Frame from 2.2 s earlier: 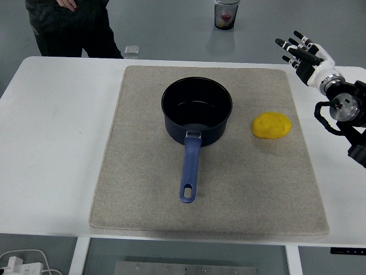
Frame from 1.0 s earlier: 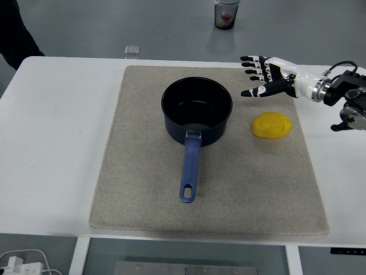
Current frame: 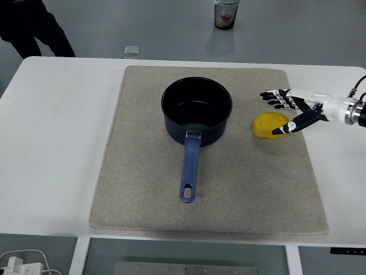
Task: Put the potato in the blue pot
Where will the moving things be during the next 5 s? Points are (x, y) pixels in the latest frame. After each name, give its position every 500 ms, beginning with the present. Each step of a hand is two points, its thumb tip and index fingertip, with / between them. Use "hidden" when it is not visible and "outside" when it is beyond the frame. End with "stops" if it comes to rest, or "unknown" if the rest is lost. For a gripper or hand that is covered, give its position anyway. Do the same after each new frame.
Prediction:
yellow potato: (272, 125) (272, 125) (272, 125) (272, 125) (272, 125) (272, 125) (272, 125) (272, 123) (272, 106) (260, 82) (242, 71)
black and white robot hand: (273, 132)/(261, 95) (275, 134)/(265, 96) (275, 137)/(266, 99) (274, 136)/(265, 97) (274, 136)/(265, 98) (274, 137)/(266, 99) (274, 136)/(265, 108) (274, 132)/(267, 109) (274, 116)/(268, 92) (262, 93)/(256, 68) (245, 82)/(237, 55)

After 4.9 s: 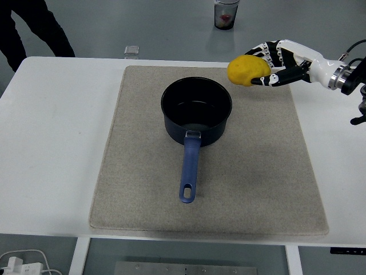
yellow potato: (249, 70) (215, 72) (185, 76) (181, 81) (187, 97) (195, 117) stops
black and white robot hand: (252, 81)/(245, 55) (219, 82)/(210, 56) (189, 86)/(180, 61) (185, 91)/(176, 66) (186, 94)/(178, 62) (188, 95)/(181, 53) (197, 82)/(196, 44) (220, 55)/(231, 28) (243, 43)/(260, 26) (253, 44)/(269, 32) (263, 43)/(279, 35)

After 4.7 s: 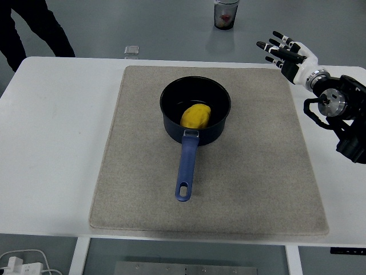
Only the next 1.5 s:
black and white robot hand: (257, 44)/(273, 33) (267, 43)/(283, 36) (269, 44)/(286, 36) (271, 45)/(288, 37)

